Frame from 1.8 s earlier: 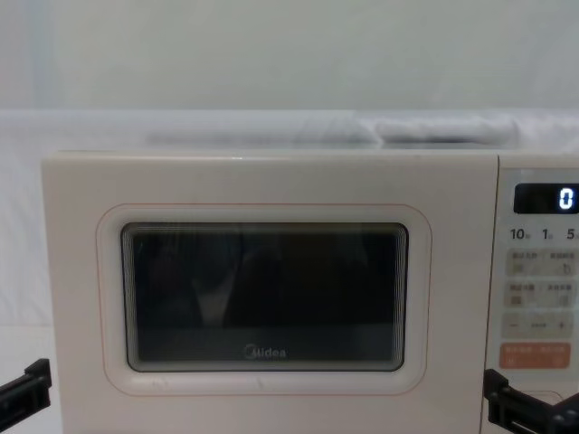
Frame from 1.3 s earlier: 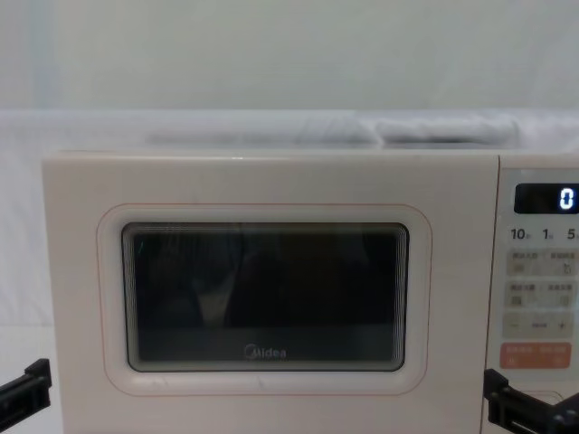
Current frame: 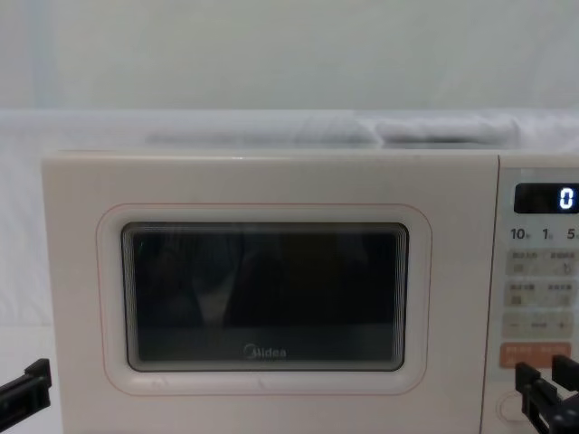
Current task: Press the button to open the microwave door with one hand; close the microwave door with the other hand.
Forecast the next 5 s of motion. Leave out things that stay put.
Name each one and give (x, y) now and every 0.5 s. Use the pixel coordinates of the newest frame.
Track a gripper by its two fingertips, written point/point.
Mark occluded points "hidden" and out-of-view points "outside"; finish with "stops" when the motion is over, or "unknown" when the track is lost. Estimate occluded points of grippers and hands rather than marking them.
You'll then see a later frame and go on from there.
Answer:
right gripper: (522, 372)/(557, 365) (538, 371)/(549, 369) (539, 370)/(547, 369) (532, 380)/(539, 379) (523, 393)/(530, 392) (521, 407)/(528, 405) (531, 413)/(538, 411) (532, 412)/(539, 410) (529, 409)/(536, 407) (526, 406)/(533, 404) (522, 406)/(529, 404)

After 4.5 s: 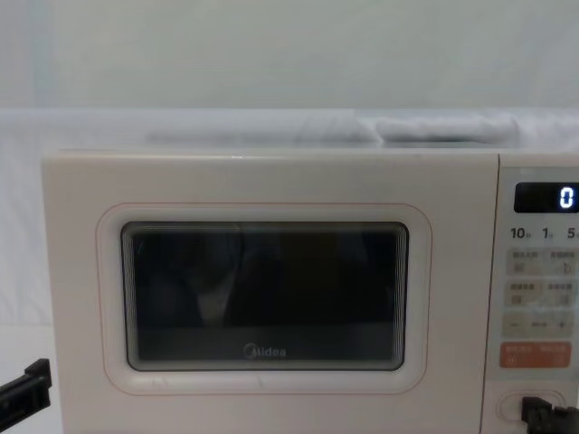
beige microwave door: (270, 297) (270, 297) (270, 297) (253, 303) (226, 314) (176, 320) (90, 320) (39, 320) stops
right gripper: (526, 406)/(533, 404) (522, 406)/(529, 404) (518, 405)/(525, 403) (515, 404)/(523, 402) (513, 401)/(521, 399) (514, 400)/(521, 398) (517, 400)/(524, 398) (524, 398)/(531, 396) (546, 378)/(553, 375) (571, 353)/(577, 350) outside

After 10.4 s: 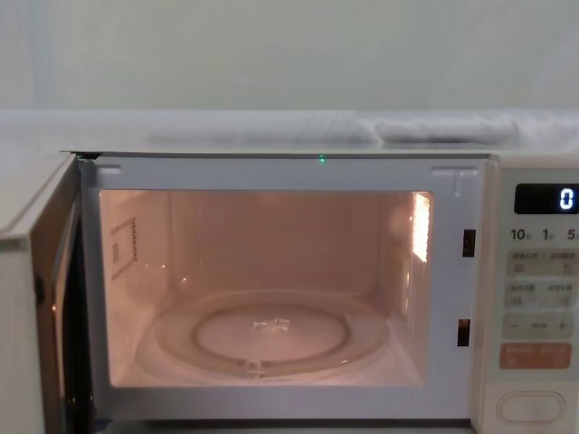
beige microwave door: (39, 320) (95, 325) (250, 313) (280, 303) (275, 298) (275, 298) (274, 298) (271, 297) stops
left gripper: outside (43, 232)/(35, 227) (177, 214)/(169, 209) (304, 197)/(296, 193) (379, 196)/(372, 192) (376, 187)/(369, 183) (386, 183)/(378, 180) (383, 187)/(375, 183) (379, 190)/(372, 187) (392, 196)/(384, 192) (324, 233)/(316, 230)

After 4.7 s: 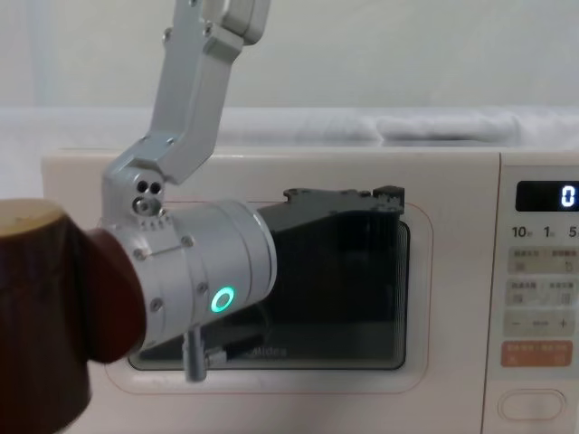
left gripper: (401, 199)/(394, 195) (272, 256)/(264, 252) (144, 313)/(135, 310) (35, 357)/(25, 355) outside outside outside outside (28, 388)/(0, 382) (41, 390)/(0, 382) (41, 390)/(0, 382)

